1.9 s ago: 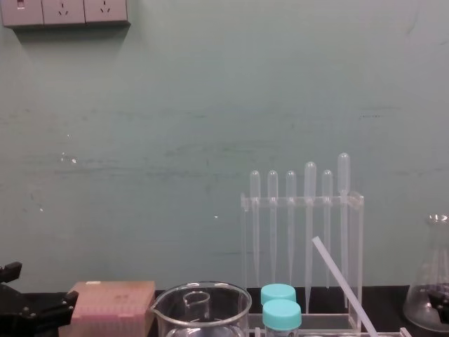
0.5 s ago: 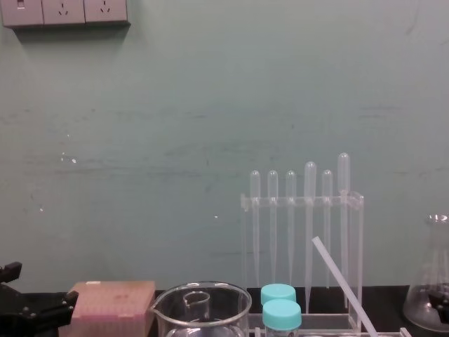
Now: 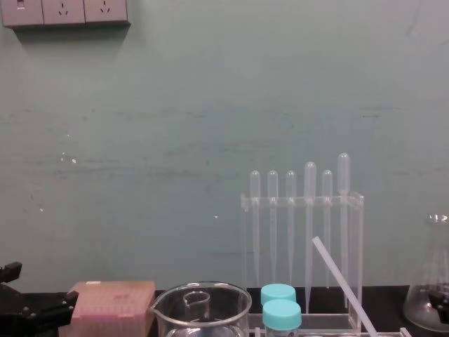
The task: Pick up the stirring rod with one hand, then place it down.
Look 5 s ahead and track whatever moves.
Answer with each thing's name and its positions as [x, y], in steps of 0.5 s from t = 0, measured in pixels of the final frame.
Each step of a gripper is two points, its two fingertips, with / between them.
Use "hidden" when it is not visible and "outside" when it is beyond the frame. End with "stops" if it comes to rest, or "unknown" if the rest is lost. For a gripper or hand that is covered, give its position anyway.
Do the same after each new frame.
white plastic stirring rod: [368, 324] [368, 324] [368, 324] [368, 324] [368, 324] [368, 324] [368, 324] [372, 310] [382, 274] [394, 225] [404, 192]
right black gripper: [430, 298]/[448, 288] [434, 258]/[448, 243] [417, 223]/[448, 196] [351, 257]/[390, 228] [315, 291]/[345, 265] [313, 298]/[342, 274] [318, 293]/[339, 276] [330, 272]/[343, 263] [344, 232]/[356, 225] [365, 179]/[377, 174] [383, 145]/[395, 140]

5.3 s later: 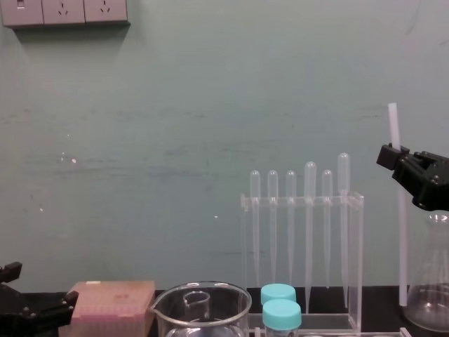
white plastic stirring rod: [402, 204] [402, 204] [402, 203] [402, 203] [402, 203] [402, 203] [402, 203] [402, 214] [401, 232] [386, 249] [375, 277]
right black gripper: [381, 157]/[392, 152] [382, 156]/[393, 152] [382, 155]/[393, 151] [382, 155]/[393, 151] [382, 155]/[393, 151] [382, 155]/[393, 151] [382, 155]/[393, 151] [379, 166]/[391, 161] [375, 184]/[387, 179] [359, 202]/[371, 197] [345, 233]/[357, 228]

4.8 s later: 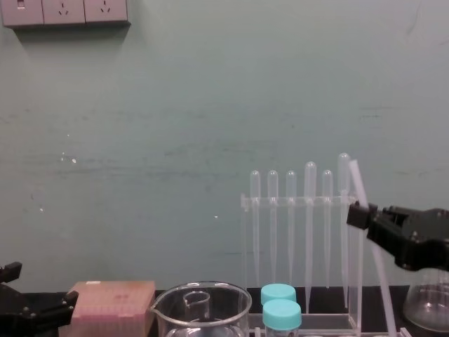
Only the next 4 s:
white plastic stirring rod: [379, 261] [370, 302] [372, 311] [373, 319] [371, 321] [370, 324] stops
right black gripper: [350, 216]/[362, 211] [337, 259]/[349, 253] [338, 268]/[349, 262] [342, 269]/[356, 263] [358, 241]/[383, 232] [373, 212]/[411, 200] [389, 196]/[435, 183] [408, 235]/[440, 222] [426, 273]/[446, 262]

